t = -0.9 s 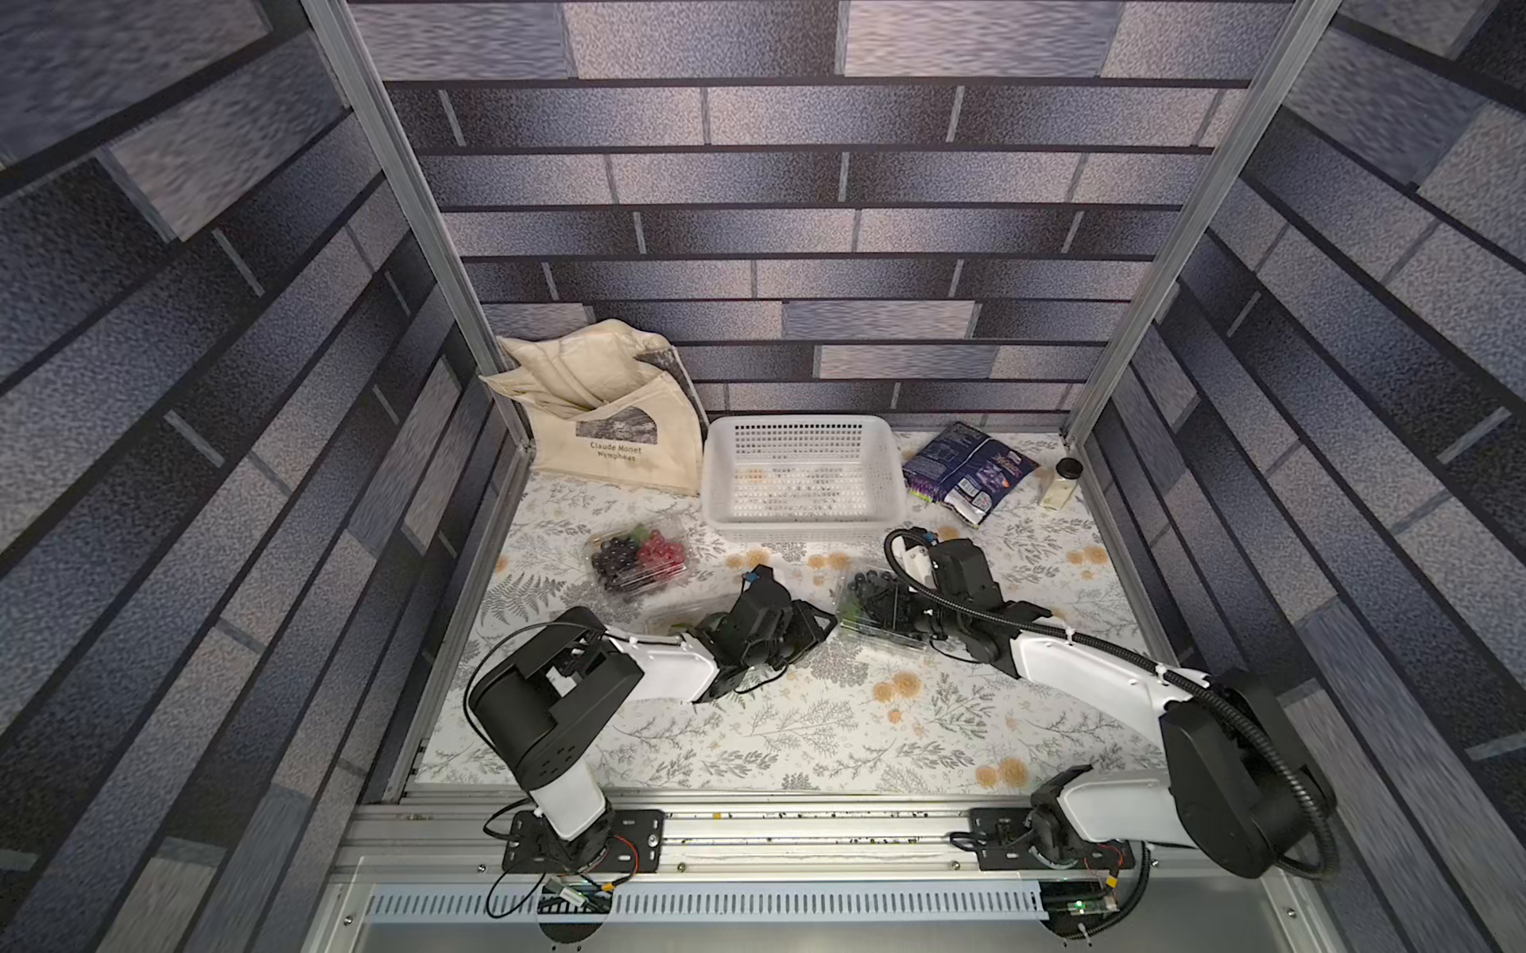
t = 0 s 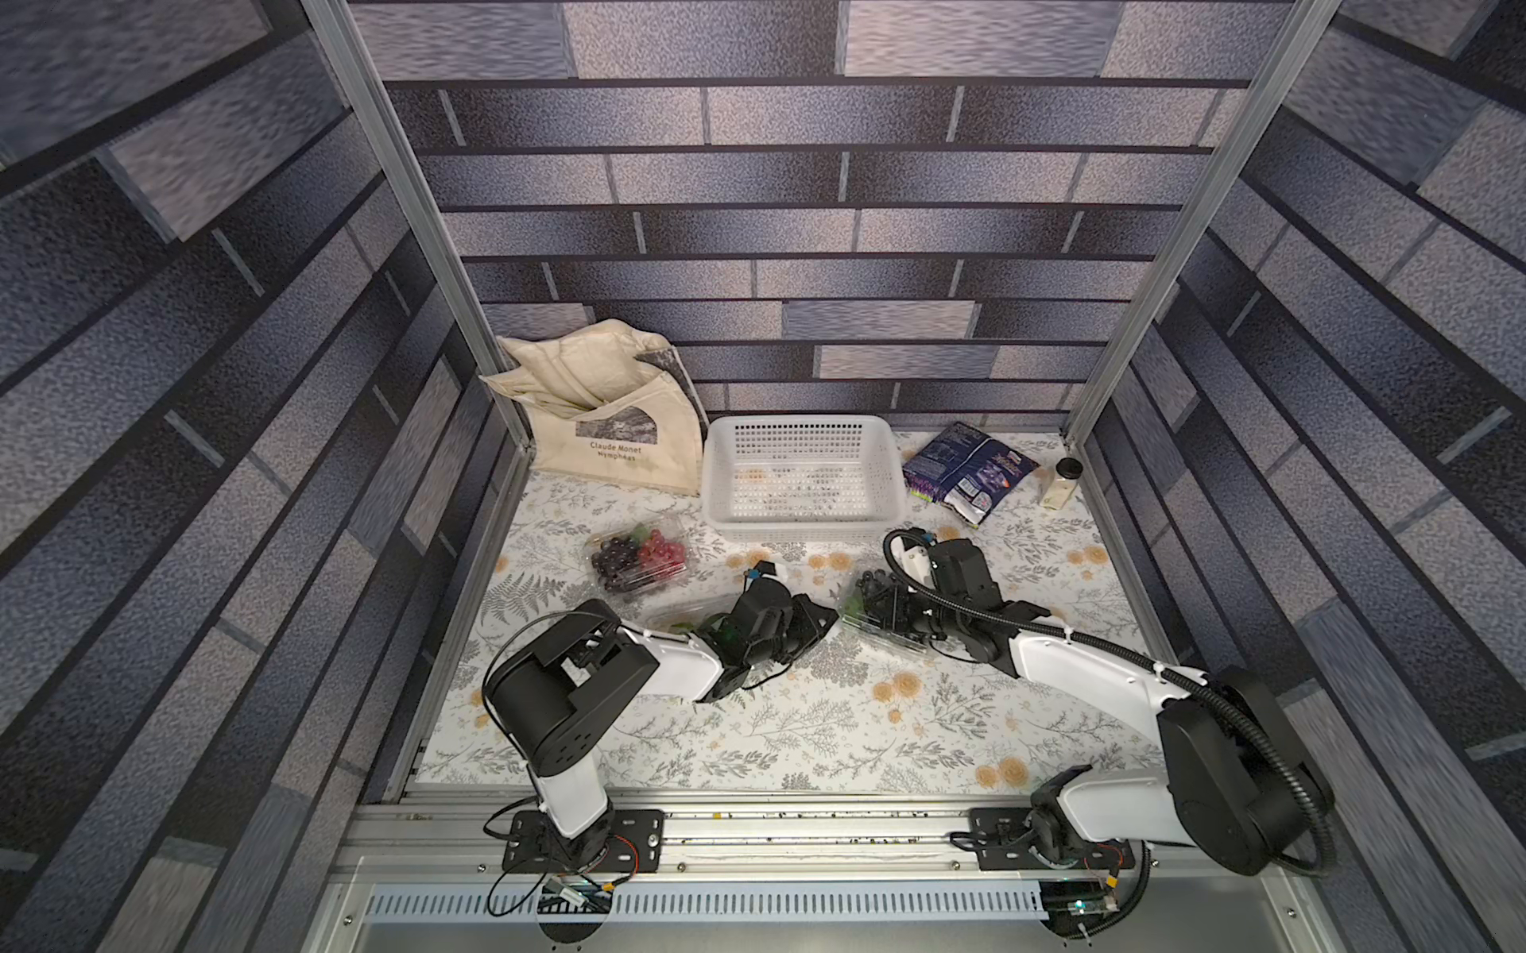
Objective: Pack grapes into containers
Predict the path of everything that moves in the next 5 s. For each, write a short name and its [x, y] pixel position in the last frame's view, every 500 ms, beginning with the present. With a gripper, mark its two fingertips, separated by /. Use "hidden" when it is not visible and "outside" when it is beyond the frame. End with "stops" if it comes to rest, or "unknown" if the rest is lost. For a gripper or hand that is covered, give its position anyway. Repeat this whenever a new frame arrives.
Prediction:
clear container of green grapes: [691, 636] [691, 636] [695, 638] [708, 646] [708, 646] [718, 640] [768, 615] stops
robot's left gripper: [833, 619]/[837, 616] [835, 617]/[837, 615] [826, 611]/[843, 599] [725, 607]/[769, 585] [622, 689]/[675, 650] [655, 670]/[706, 635] [709, 634]/[761, 609] [667, 600]/[722, 578] [588, 575]/[649, 558] [552, 582]/[610, 563] [564, 564]/[619, 550]
robot's right gripper: [867, 603]/[868, 603] [867, 603]/[867, 603] [874, 588]/[874, 588] [882, 589]/[889, 589] [872, 594]/[891, 593] [871, 591]/[896, 591] [876, 595]/[902, 594] [917, 585]/[969, 587] [960, 576]/[1020, 581] [975, 567]/[1035, 576] [978, 556]/[1035, 564]

